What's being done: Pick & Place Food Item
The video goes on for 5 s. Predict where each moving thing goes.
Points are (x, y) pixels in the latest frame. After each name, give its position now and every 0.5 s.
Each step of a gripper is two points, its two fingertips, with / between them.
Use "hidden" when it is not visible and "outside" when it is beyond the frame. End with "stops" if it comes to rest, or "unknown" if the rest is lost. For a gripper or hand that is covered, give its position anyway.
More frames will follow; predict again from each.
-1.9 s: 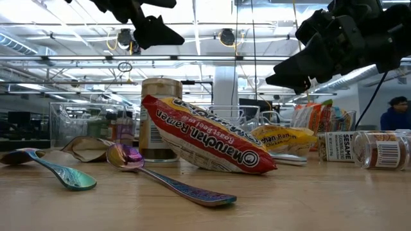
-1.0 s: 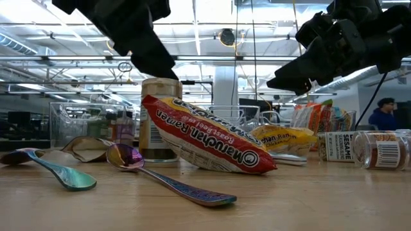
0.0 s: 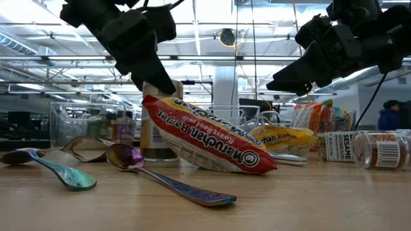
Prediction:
tan spice jar with white label: (161, 120) (161, 121) (161, 121) (162, 121) (161, 118) (156, 97) (144, 74) (131, 76) (119, 78) (107, 81) (106, 89)
robot's left gripper: (176, 105)/(174, 93) (175, 106)/(175, 93) (173, 108)/(172, 98) (173, 106)/(172, 99) (174, 105)/(172, 99) (172, 82)/(170, 73) (155, 61)/(152, 55) (139, 58)/(138, 53) (112, 37)/(117, 34) (95, 52)/(107, 52) (106, 82)/(118, 82)

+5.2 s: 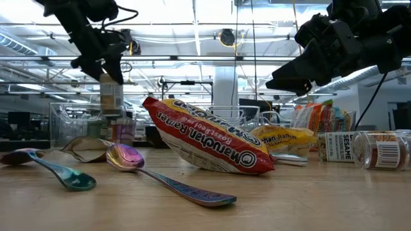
tan spice jar with white label: (112, 96) (117, 114) (116, 121) (115, 125) stops
robot's left gripper: (111, 86)/(123, 84) (119, 106)/(130, 105) (116, 111)/(128, 110) (119, 117)/(131, 117) (117, 118)/(131, 118) (118, 116)/(132, 116) (121, 95)/(135, 92) (152, 80)/(158, 65) (165, 67)/(169, 54) (170, 60)/(175, 42) (175, 46)/(170, 25)
robot's right gripper: (270, 73)/(265, 82) (270, 74)/(265, 83) (271, 76)/(266, 85) (271, 76)/(266, 85) (271, 76)/(266, 85) (271, 76)/(266, 85) (271, 76)/(266, 85) (271, 77)/(266, 85) (260, 66)/(260, 72) (256, 53)/(257, 59) (256, 34)/(256, 44)

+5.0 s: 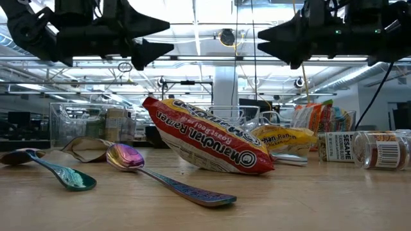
yellow ramen packet: (280, 141) (280, 141) (280, 141) (280, 141) (280, 141) (272, 135) (260, 120) (241, 82) (236, 46) (234, 52) (229, 53)
robot's left gripper: (175, 46)/(170, 25) (175, 44)/(165, 22) (174, 55)/(173, 41) (173, 60)/(174, 44) (173, 60)/(174, 41) (172, 64)/(175, 47) stops
robot's right gripper: (256, 34)/(256, 44) (254, 59)/(253, 58) (293, 99)/(280, 88) (326, 135)/(307, 121) (315, 143)/(300, 126) (294, 135)/(287, 123) (274, 106)/(274, 106) (246, 60)/(246, 60) (240, 22)/(240, 22) (235, 31)/(235, 31) (237, 41)/(237, 41)

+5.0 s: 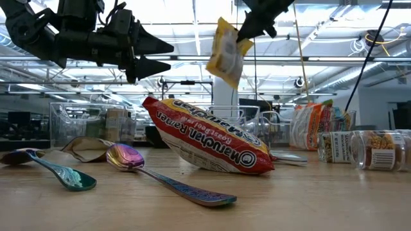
yellow ramen packet: (229, 53) (241, 62) (221, 60) (219, 60) (216, 60) (214, 60) (212, 61) (212, 61) (214, 60) stops
robot's left gripper: (172, 67)/(174, 49) (172, 67)/(175, 48) (184, 55)/(190, 45) (206, 37)/(216, 34) (211, 43)/(222, 41) (212, 43)/(219, 42) (211, 43)/(215, 43) (214, 43)/(214, 43) (215, 35)/(215, 35) (216, 38)/(216, 38) (215, 39)/(215, 39)
robot's right gripper: (237, 41)/(237, 41) (248, 48)/(248, 48) (230, 48)/(230, 48) (221, 46)/(221, 46) (220, 45)/(220, 45) (221, 46)/(221, 46) (221, 47)/(221, 47) (221, 44)/(223, 47) (233, 17)/(236, 27) (230, 31)/(233, 39) (227, 32)/(228, 39)

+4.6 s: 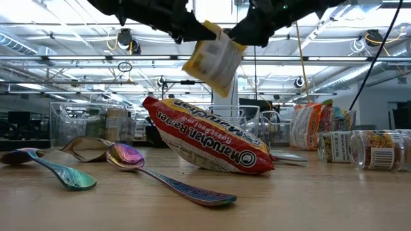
yellow ramen packet: (215, 59) (215, 57) (215, 55) (216, 55) (218, 54) (219, 55) (220, 55) (239, 64) (257, 73) (273, 83) (281, 101)
robot's left gripper: (216, 37)/(216, 37) (216, 38)/(216, 38) (216, 35)/(216, 35) (217, 31)/(217, 31) (217, 31)/(217, 31) (217, 35)/(217, 34) (204, 23)/(206, 19) (165, 30)/(170, 26) (154, 67)/(159, 65) (155, 78)/(155, 75) (156, 77)/(154, 74)
robot's right gripper: (228, 35)/(231, 42) (227, 30)/(227, 38) (227, 28)/(227, 36) (229, 31)/(228, 39) (228, 34)/(228, 35) (226, 31)/(226, 31) (227, 35)/(227, 35) (237, 46)/(237, 46) (259, 51)/(259, 51) (276, 66)/(276, 66) (283, 81)/(283, 81)

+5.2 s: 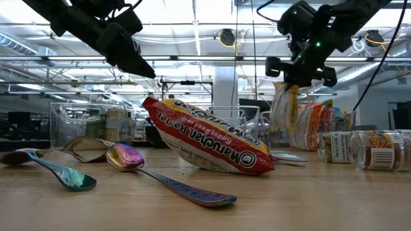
yellow ramen packet: (284, 108) (285, 114) (286, 121) (287, 125) stops
robot's left gripper: (156, 77)/(154, 73) (157, 75)/(156, 71) (158, 74)/(156, 68) (158, 74)/(156, 69) (158, 74)/(156, 69) (158, 74)/(156, 69) (158, 74)/(156, 69) (161, 69)/(160, 64) (158, 75)/(157, 74) (141, 91)/(139, 86) (159, 65)/(158, 52)
robot's right gripper: (286, 86)/(286, 86) (295, 97)/(295, 97) (291, 102)/(291, 102) (290, 105)/(290, 105) (292, 105)/(292, 105) (290, 105)/(293, 105) (290, 102)/(294, 102) (282, 87)/(287, 88) (246, 73)/(249, 77) (227, 51)/(227, 56) (244, 81)/(240, 86)

